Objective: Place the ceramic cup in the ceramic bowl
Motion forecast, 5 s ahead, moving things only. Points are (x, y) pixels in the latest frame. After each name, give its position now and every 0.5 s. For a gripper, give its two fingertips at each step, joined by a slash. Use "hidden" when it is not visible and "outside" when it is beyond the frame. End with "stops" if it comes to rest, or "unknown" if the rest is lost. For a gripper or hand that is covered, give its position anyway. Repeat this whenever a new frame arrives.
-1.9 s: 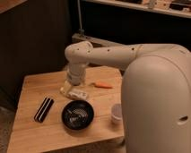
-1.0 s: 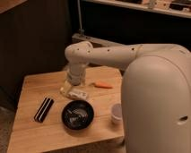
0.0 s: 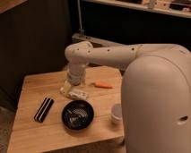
robot's right gripper: (65, 95)/(81, 84) (65, 95)/(81, 84) (65, 95)/(81, 84) (70, 93)/(87, 84) (91, 97)/(111, 91) (111, 100)/(132, 98) (129, 109)/(149, 113) (129, 110)/(149, 114) (127, 111)/(148, 115) (117, 109)/(137, 113) (121, 109)/(140, 114)

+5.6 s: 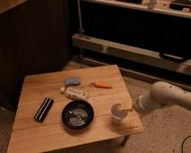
pale ceramic cup: (119, 114) (119, 114) (114, 115) (107, 117) (107, 110) (92, 108) (73, 113) (71, 114) (73, 110) (76, 109) (78, 110)
robot's right gripper: (119, 109)/(137, 114) (121, 112)/(128, 113) (116, 113)/(122, 114) (115, 114)/(116, 114) (115, 107)/(117, 107) (98, 105)/(100, 105) (79, 109)/(81, 109) (78, 109)/(79, 109) (81, 103)/(82, 103) (79, 105)/(88, 103) (76, 107)/(95, 103)

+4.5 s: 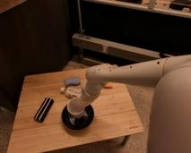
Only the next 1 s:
pale ceramic cup: (76, 109) (78, 110) (81, 110)
robot's right gripper: (79, 105)/(88, 103) (76, 107)/(95, 103) (76, 109)/(95, 104)

